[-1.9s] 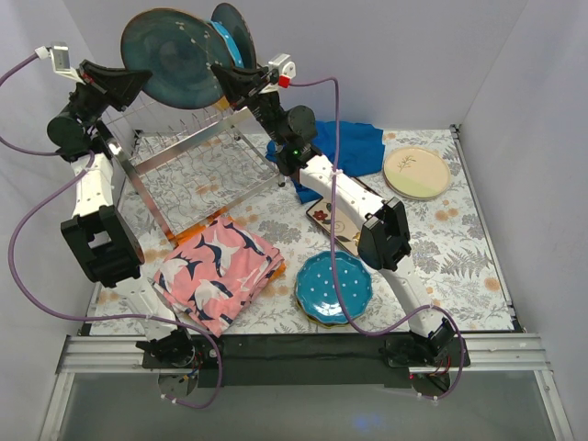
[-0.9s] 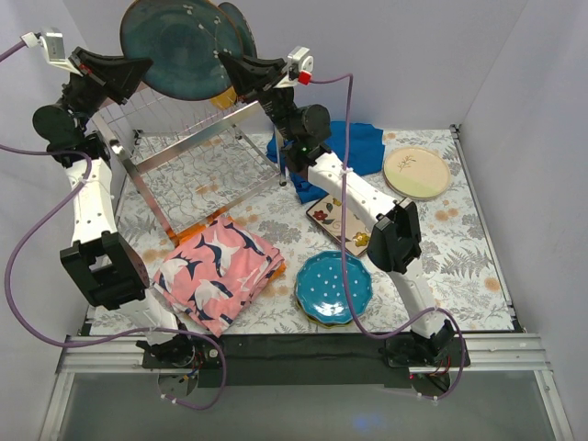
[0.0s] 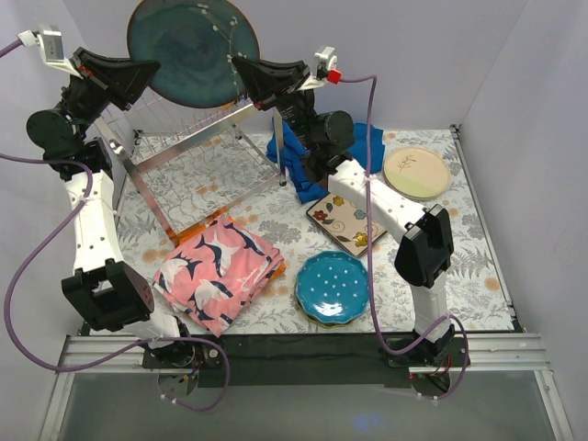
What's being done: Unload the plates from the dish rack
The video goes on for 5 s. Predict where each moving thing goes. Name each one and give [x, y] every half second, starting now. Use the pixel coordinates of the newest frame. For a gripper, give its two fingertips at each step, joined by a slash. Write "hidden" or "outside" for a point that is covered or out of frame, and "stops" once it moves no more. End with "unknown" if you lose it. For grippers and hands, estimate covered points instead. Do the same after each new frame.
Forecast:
dark teal plate with blossom motif: [193, 51] [207, 72] [222, 94] [245, 126] [282, 169] [313, 193] [330, 205] [360, 203] [416, 198] [436, 234] [441, 245]
robot's left gripper: [156, 58]/[158, 60] [158, 73]/[160, 74] [175, 98]/[176, 99] [207, 128]/[208, 129] [248, 171]/[250, 172] [282, 198]/[284, 199] [290, 204]/[301, 206] [286, 191]/[301, 194] [272, 204]/[289, 205] [271, 214]/[288, 215] [267, 210]/[285, 212]
robot's right gripper: [234, 57]/[235, 57] [233, 73]/[234, 72] [249, 106]/[250, 105] [280, 140]/[280, 140] [311, 182]/[311, 182] [340, 209]/[341, 209] [355, 216]/[355, 216] [378, 220]/[378, 220] [434, 219]/[434, 219] [454, 260]/[454, 261] [453, 268]/[453, 269]

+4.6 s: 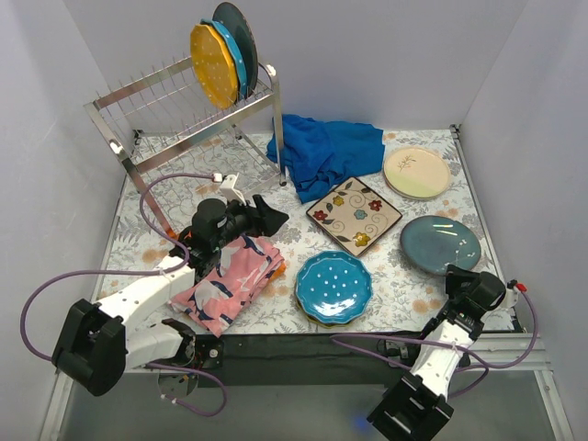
robot's left gripper: [270, 213]/[287, 215] [266, 210]/[284, 211] [264, 207]/[282, 208] [263, 208]/[281, 209] [260, 206]/[278, 208] [261, 204]/[277, 206] [258, 104]/[280, 107] [220, 81]/[235, 81] [226, 81]/[236, 82] [226, 78]/[235, 79] [231, 76]/[234, 76]
robot's right gripper: [452, 266]/[452, 267] [453, 268]/[453, 269] [453, 272]/[454, 280] [453, 266]/[458, 284] [454, 252]/[462, 269] [404, 215]/[415, 222] [349, 219]/[365, 213] stops

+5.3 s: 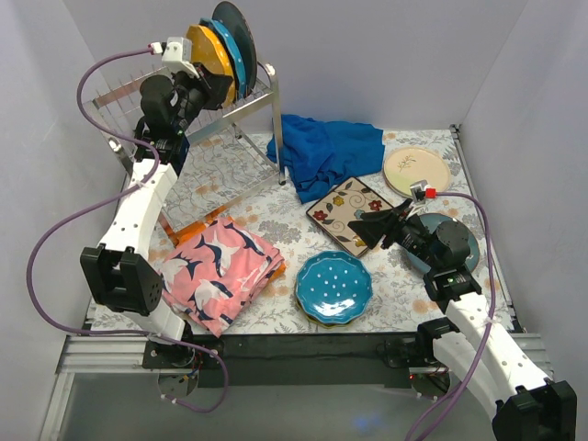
robot's left gripper: [226, 77]/[229, 77] [222, 79]/[225, 79] [212, 75]/[222, 74] [219, 71]/[230, 70] [222, 66]/[233, 66] [225, 64]/[233, 64] [226, 63]/[232, 63] [225, 63]/[230, 62] [223, 65]/[227, 65] [217, 69]/[221, 69] [218, 70]/[221, 69]

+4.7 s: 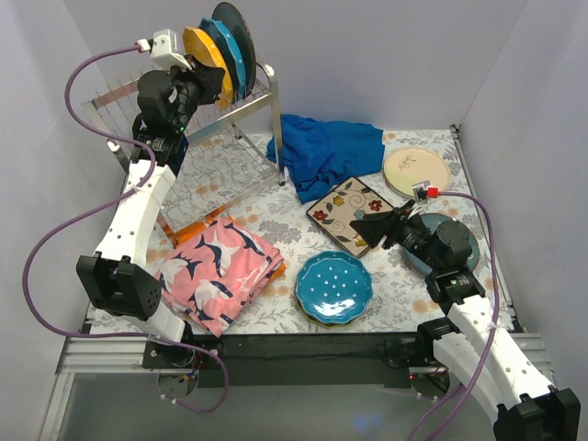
yellow dotted plate: [208, 67] [208, 67] [211, 67] [214, 66] [214, 66] [213, 66] [213, 66] [214, 66] [216, 63] [218, 56] [216, 55]
blue dotted plate: [223, 59] [223, 59] [223, 59] [223, 59] [223, 59] [223, 59] [223, 59] [224, 59] [226, 56] [229, 49] [229, 47]
robot's left gripper: [217, 70]/[220, 69] [218, 69]/[221, 69] [215, 67]/[224, 65] [213, 52]/[225, 49] [203, 42]/[211, 36] [211, 58]/[221, 53] [214, 73]/[227, 73] [226, 82]/[237, 82] [230, 74]/[241, 74] [237, 69]/[241, 69] [237, 66]/[240, 66]
robot's right gripper: [351, 221]/[363, 215] [351, 212]/[365, 206] [352, 211]/[367, 206] [353, 211]/[368, 205] [354, 211]/[369, 205] [354, 212]/[369, 206] [354, 212]/[369, 207] [354, 212]/[369, 207] [354, 212]/[369, 206] [353, 213]/[368, 208] [341, 203]/[356, 198]

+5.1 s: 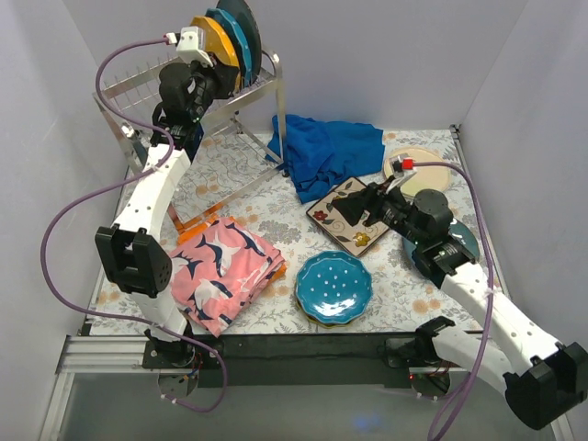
robot's left gripper: [235, 68]/[238, 68] [234, 72]/[237, 72] [234, 77]/[237, 77] [233, 81]/[236, 81] [233, 84]/[237, 84] [235, 85]/[238, 86] [237, 91]/[240, 92] [238, 93]/[241, 95] [238, 96]/[242, 97] stops
robot's right gripper: [332, 199]/[348, 194] [275, 107]/[297, 95] [236, 73]/[256, 59] [226, 69]/[246, 56] [223, 66]/[242, 53] [222, 67]/[242, 53] [220, 65]/[244, 50] [221, 64]/[246, 49] [223, 65]/[250, 53] [224, 68]/[245, 59] [229, 72]/[237, 68]

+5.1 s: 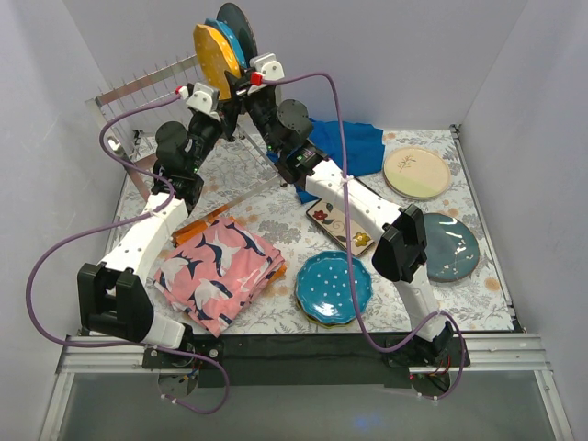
robot's left gripper: [240, 100]/[243, 101] [227, 100]/[240, 104] [203, 47]/[220, 47] [214, 35]/[229, 31] [213, 28]/[227, 23] [201, 39]/[212, 31] [209, 47]/[219, 40] [221, 48]/[224, 46] [222, 53]/[224, 51] [226, 58]/[229, 56] [223, 60]/[226, 59]
robot's right gripper: [229, 72]/[237, 68] [231, 72]/[240, 68] [232, 76]/[240, 72] [231, 78]/[240, 75] [231, 79]/[239, 75] [231, 79]/[239, 75] [231, 79]/[240, 75] [229, 84]/[238, 80] [228, 89]/[237, 84] [218, 90]/[237, 79] [223, 76]/[230, 72]

